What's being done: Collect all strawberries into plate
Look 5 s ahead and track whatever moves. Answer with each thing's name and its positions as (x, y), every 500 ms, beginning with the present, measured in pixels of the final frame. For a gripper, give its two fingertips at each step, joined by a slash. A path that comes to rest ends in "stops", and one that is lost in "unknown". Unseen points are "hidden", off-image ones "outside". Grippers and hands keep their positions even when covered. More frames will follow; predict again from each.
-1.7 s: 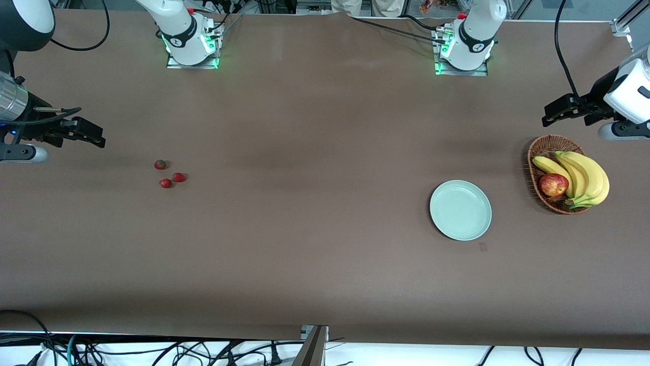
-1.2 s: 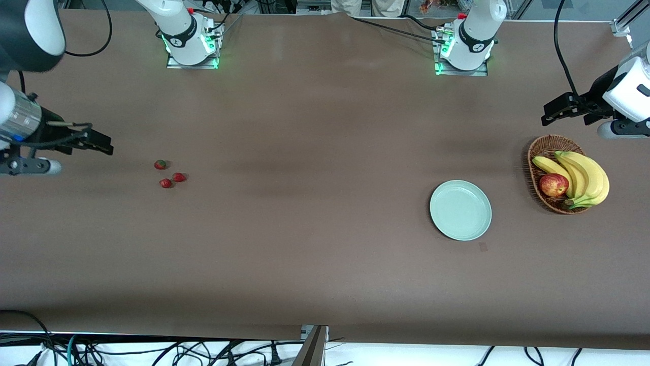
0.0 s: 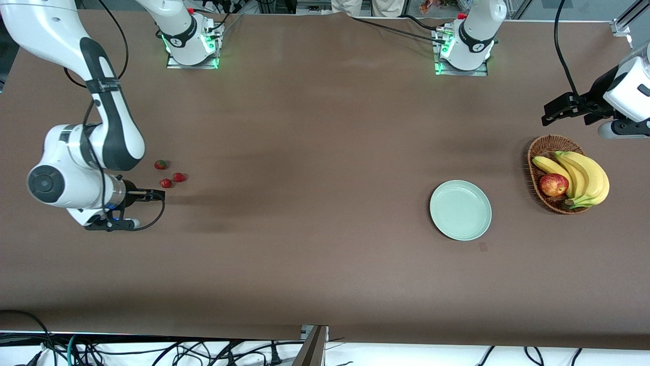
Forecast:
small red strawberry: (166, 183) (166, 183) (166, 183) hidden hidden hidden hidden hidden hidden hidden (336, 176)
robot's right gripper: (132, 198)/(161, 198) (147, 195)/(174, 194) (151, 191)/(177, 190) (151, 188)/(175, 187) (157, 187)/(172, 187) (159, 186)/(172, 185) (160, 189)/(169, 189) (186, 200)/(197, 199) (303, 179)/(313, 181) (335, 171)/(344, 172) (327, 175)/(344, 177)

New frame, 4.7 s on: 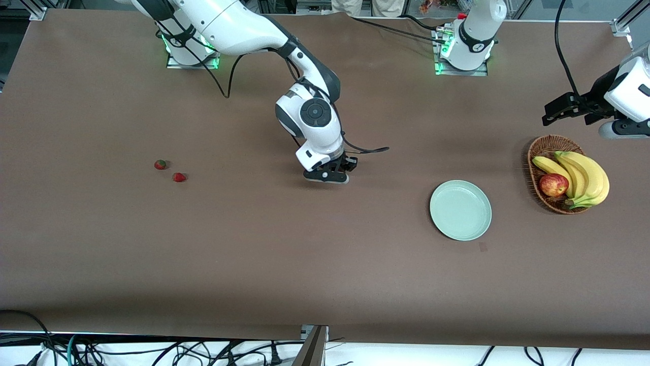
small red strawberry: (179, 177) (179, 177) hidden hidden (179, 177) hidden hidden hidden hidden (215, 187) hidden
robot's left gripper: (545, 122)/(584, 120) (545, 122)/(584, 120) (545, 121)/(584, 120) (533, 118)/(570, 120) (529, 129)/(565, 131) (517, 114)/(553, 118) (440, 114)/(477, 115) (359, 155)/(389, 148) (341, 178)/(367, 169) (326, 174)/(351, 165) (328, 175)/(345, 169)
robot's right gripper: (334, 171)/(344, 172) (307, 181)/(333, 183) (219, 212)/(248, 213) (178, 207)/(207, 209) (165, 196)/(192, 197) (165, 183)/(192, 184) (168, 179)/(194, 180) (174, 179)/(189, 180) (176, 180)/(187, 181) (194, 190)/(205, 190) (225, 188)/(236, 189)

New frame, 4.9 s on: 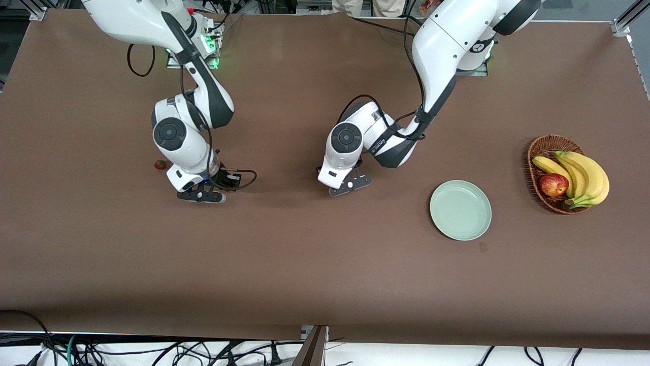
small red strawberry: hidden (246, 185) (272, 185) (312, 176) hidden hidden (338, 174) (338, 174) hidden hidden hidden
robot's left gripper: (327, 175)/(347, 168) (333, 174)/(340, 171) (351, 186)/(359, 184) (410, 183)/(419, 183) (463, 186)/(472, 187) (455, 187)/(474, 189) (421, 177)/(449, 177) (347, 174)/(374, 169) (331, 176)/(355, 171) (334, 176)/(349, 172) (338, 178)/(347, 176)
robot's right gripper: (222, 188)/(233, 189) (239, 188)/(250, 189) (265, 187)/(276, 189) (307, 176)/(318, 179) (324, 171)/(334, 175) (305, 178)/(331, 185) (212, 196)/(242, 197) (156, 189)/(184, 189) (144, 173)/(171, 174) (144, 166)/(170, 167) (150, 165)/(167, 166)

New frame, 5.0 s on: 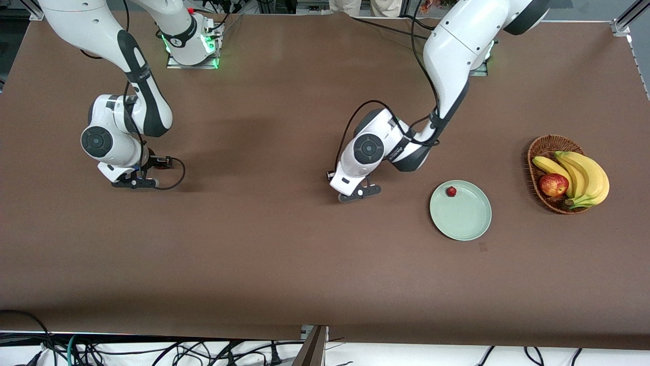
red strawberry with green top: hidden hidden (189, 179) (259, 182) hidden (339, 174) (339, 174) hidden hidden hidden hidden
robot's left gripper: (338, 178)/(347, 176) (394, 192)/(403, 192) (440, 203)/(449, 204) (428, 201)/(455, 205) (389, 189)/(417, 188) (368, 182)/(395, 179) (356, 181)/(382, 176) (326, 180)/(351, 175) (324, 177)/(345, 172) (336, 178)/(347, 176) (369, 180)/(380, 180)
robot's right gripper: (149, 165)/(167, 166) (154, 166)/(164, 166) (176, 184)/(186, 184) (271, 180)/(281, 182) (323, 176)/(332, 178) (317, 182)/(339, 186) (245, 197)/(276, 197) (147, 186)/(182, 182) (83, 140)/(122, 140) (59, 124)/(100, 125) (63, 126)/(103, 127)

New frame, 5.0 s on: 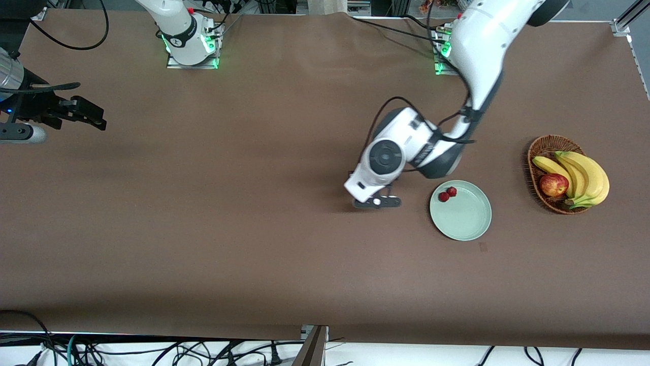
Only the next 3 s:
robot's left gripper: (368, 180)/(379, 180) (445, 191)/(456, 193) (451, 197)/(472, 202) (468, 200)/(497, 208) (517, 156)/(556, 165) (549, 122)/(590, 126) (555, 118)/(596, 122)

